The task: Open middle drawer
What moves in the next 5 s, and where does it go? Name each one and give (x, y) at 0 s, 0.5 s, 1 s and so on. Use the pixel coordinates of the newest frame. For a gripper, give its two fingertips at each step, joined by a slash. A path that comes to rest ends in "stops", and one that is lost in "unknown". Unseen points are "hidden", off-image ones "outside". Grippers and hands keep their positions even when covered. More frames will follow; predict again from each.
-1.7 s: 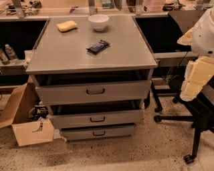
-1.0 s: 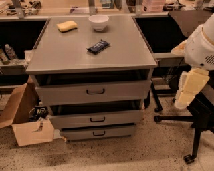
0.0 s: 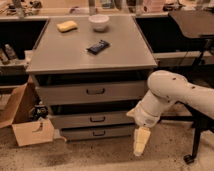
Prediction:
robot gripper: (127, 115)/(137, 155) (126, 115)/(136, 153) (125, 115)/(134, 151) (125, 116)/(133, 147) (124, 116)/(132, 144) (126, 112)/(132, 141) (127, 109)/(133, 139) (128, 106)/(132, 136) (126, 106)/(130, 134) (126, 109)/(128, 130) (126, 113)/(127, 128)

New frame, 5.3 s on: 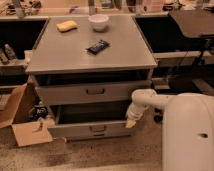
gray drawer with black handle: (96, 120) (96, 120) (96, 120) (96, 121) (97, 123) (97, 126) (97, 128) stops
robot gripper: (126, 116)/(127, 127) (124, 112)/(128, 135) (122, 114)/(129, 142) (121, 119)/(129, 146) (121, 126)/(126, 145) (121, 130)/(124, 138) (122, 133)/(124, 142) (122, 133)/(124, 142) (122, 133)/(125, 143) (121, 127)/(130, 151) (120, 123)/(133, 154)

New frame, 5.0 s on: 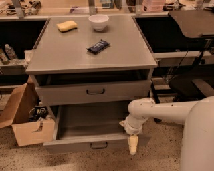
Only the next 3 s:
gray drawer with black handle: (97, 128) (97, 128) (97, 128) (97, 128) (97, 130) (97, 133) (97, 134)
robot gripper: (120, 123)/(133, 154) (119, 127)/(133, 156) (117, 130)/(133, 159) (119, 134)/(128, 154) (120, 138)/(125, 151) (120, 142)/(125, 155) (120, 144)/(125, 156)

